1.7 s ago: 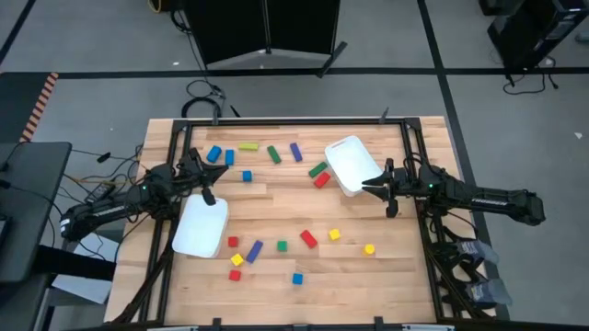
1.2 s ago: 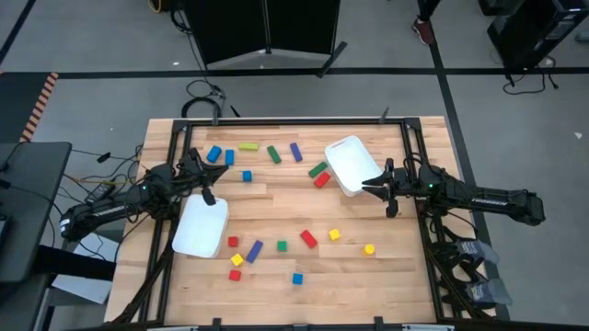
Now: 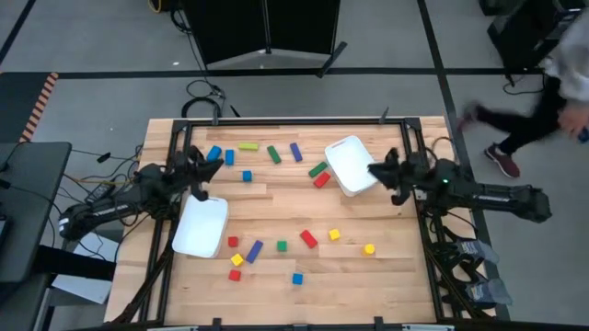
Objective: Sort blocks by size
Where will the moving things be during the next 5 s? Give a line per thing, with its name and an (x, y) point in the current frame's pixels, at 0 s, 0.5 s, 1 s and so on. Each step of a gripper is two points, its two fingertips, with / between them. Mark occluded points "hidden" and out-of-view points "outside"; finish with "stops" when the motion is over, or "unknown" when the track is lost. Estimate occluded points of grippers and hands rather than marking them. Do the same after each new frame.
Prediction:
yellow cylinder block: (369, 249) (369, 249) (369, 249) (368, 250) hidden hidden hidden (208, 216) (202, 212) stops
robot's left gripper: (224, 162)/(225, 163) (235, 177)/(235, 179) (241, 178)/(240, 189) (241, 178)/(240, 189) (240, 180)/(238, 192) (228, 172)/(224, 183) (206, 165)/(197, 175) (210, 167)/(202, 177) (234, 162)/(239, 170) (247, 166)/(251, 176) (246, 167)/(248, 181)
robot's right gripper: (366, 170)/(366, 166) (348, 213)/(347, 208) (367, 250)/(368, 234) (367, 258)/(372, 240) (357, 254)/(359, 246) (287, 228)/(288, 219) (220, 225)/(220, 216) (202, 220)/(203, 203) (266, 190)/(270, 174) (311, 185)/(316, 168) (323, 185)/(328, 168)

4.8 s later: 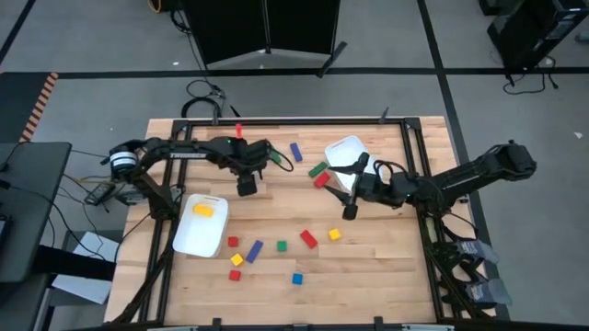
blue cube: hidden hidden hidden hidden (341, 161) (352, 155) stops
long red block: (308, 239) (308, 239) (308, 239) (308, 239) (308, 239) (308, 239) (308, 239) (308, 239) hidden (260, 219) (215, 217)
robot's left gripper: (248, 167)/(250, 178) (246, 166)/(249, 181) (247, 176)/(249, 182) (295, 158)/(297, 165) (341, 158)/(343, 165) (318, 146)/(324, 160) (266, 164)/(270, 175) (246, 170)/(248, 182) (236, 172)/(236, 185) (230, 167)/(230, 180) (229, 159)/(229, 172)
robot's right gripper: (323, 186)/(328, 168) (323, 185)/(328, 167) (323, 183)/(329, 166) (333, 179)/(339, 162) (349, 182)/(357, 165) (344, 192)/(350, 174) (308, 241)/(311, 224) (304, 247)/(312, 232) (305, 241)/(309, 234) (253, 221)/(256, 212) (207, 218)/(209, 210)

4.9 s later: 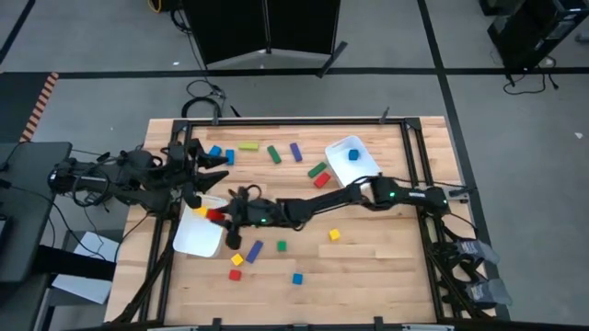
green cube: (282, 246) (282, 246) (282, 246) (282, 246) (282, 246) (305, 220) (329, 169) hidden (341, 172) stops
robot's left gripper: (229, 159)/(229, 172) (231, 162)/(231, 175) (250, 185)/(252, 198) (281, 229)/(280, 243) (284, 237)/(284, 257) (303, 221)/(304, 228) (343, 164)/(345, 171) (339, 143)/(346, 157) (290, 147)/(293, 156) (270, 150)/(272, 158) (251, 151)/(251, 160)
robot's right gripper: (210, 218)/(213, 210) (206, 218)/(211, 199) (268, 199)/(275, 182) (325, 190)/(333, 173) (330, 191)/(337, 173) (336, 190)/(344, 172) (351, 189)/(360, 172) (349, 193)/(358, 175) (319, 198)/(321, 182) (293, 160)/(300, 147) (292, 158)/(302, 148)

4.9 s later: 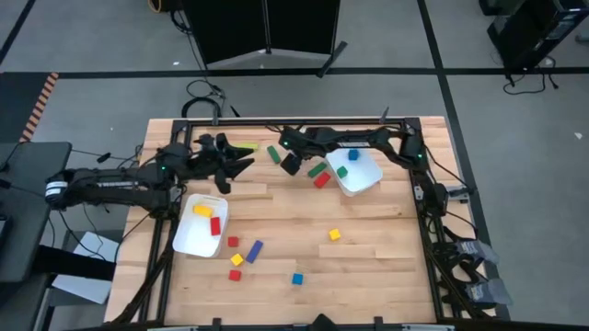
long purple block: hidden hidden hidden (217, 192) (214, 207) (207, 226) (202, 233) stops
blue cube: (297, 279) (297, 279) (297, 279) (297, 279) (297, 279) (297, 279) (297, 279) hidden hidden hidden (335, 165)
robot's left gripper: (254, 150)/(254, 159) (243, 152)/(243, 161) (237, 156)/(235, 165) (216, 151)/(211, 159) (216, 152)/(211, 159) (229, 157)/(228, 165) (261, 206)/(260, 216) (291, 252)/(286, 269) (303, 268)/(299, 290) (320, 240)/(321, 248) (343, 162)/(344, 169)
robot's right gripper: (292, 158)/(301, 148) (295, 160)/(302, 153) (297, 154)/(301, 150) (229, 192)/(232, 186) (205, 216)/(207, 209) (224, 206)/(230, 187) (302, 179)/(311, 163) (317, 181)/(325, 165) (319, 198)/(326, 180) (329, 203)/(337, 185) (345, 208)/(353, 191)

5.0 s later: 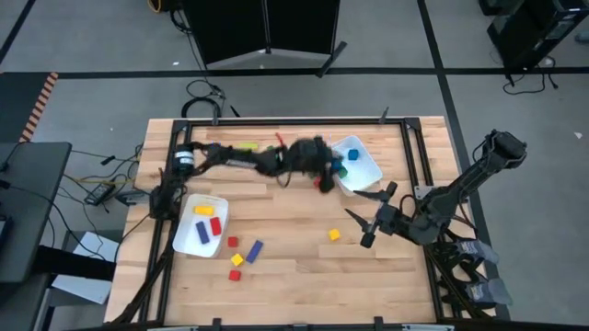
blue cube: (335, 165) (342, 155) hidden (344, 152) stops
long green block: hidden (318, 169) (318, 169) (318, 169) (318, 169) (318, 169) hidden (318, 169) hidden hidden (205, 207)
robot's left gripper: (343, 162)/(344, 169) (337, 139)/(340, 154) (275, 122)/(277, 132) (253, 143)/(254, 154) (253, 165)/(253, 178) (240, 174)/(238, 188) (238, 174)/(236, 188) (239, 172)/(238, 186) (242, 173)/(241, 187) (236, 169)/(233, 182) (219, 162)/(214, 175)
robot's right gripper: (345, 208)/(353, 191) (334, 200)/(342, 183) (300, 173)/(308, 160) (275, 162)/(283, 151) (273, 164)/(281, 156) (288, 173)/(291, 158) (323, 178)/(317, 164) (319, 173)/(313, 160) (320, 176)/(315, 166) (301, 171)/(299, 166) (220, 207)/(221, 200)

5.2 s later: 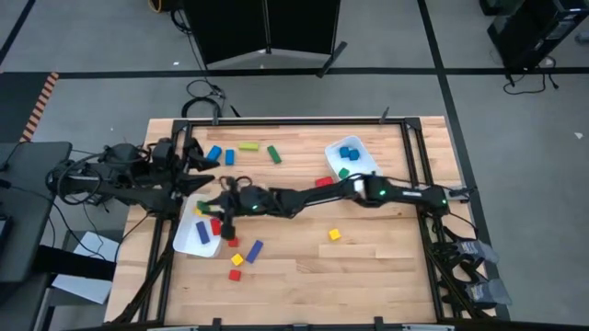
long green block: (205, 207) (217, 206) hidden (218, 208) stops
red cube: (235, 275) (235, 275) (235, 275) hidden hidden hidden hidden hidden (331, 163) stops
robot's left gripper: (220, 164)/(214, 177) (223, 177)/(218, 191) (246, 226)/(241, 240) (238, 271)/(235, 287) (240, 270)/(238, 292) (237, 269)/(236, 290) (243, 271)/(243, 280) (300, 212)/(300, 221) (339, 162)/(339, 170) (335, 145)/(334, 160) (283, 162)/(283, 174)
robot's right gripper: (203, 212)/(203, 205) (202, 215)/(206, 194) (288, 196)/(294, 181) (312, 197)/(318, 183) (315, 213)/(320, 198) (317, 216)/(321, 201) (322, 209)/(328, 194) (336, 217)/(344, 203) (331, 242)/(334, 228) (326, 235)/(329, 222) (321, 198)/(322, 184)

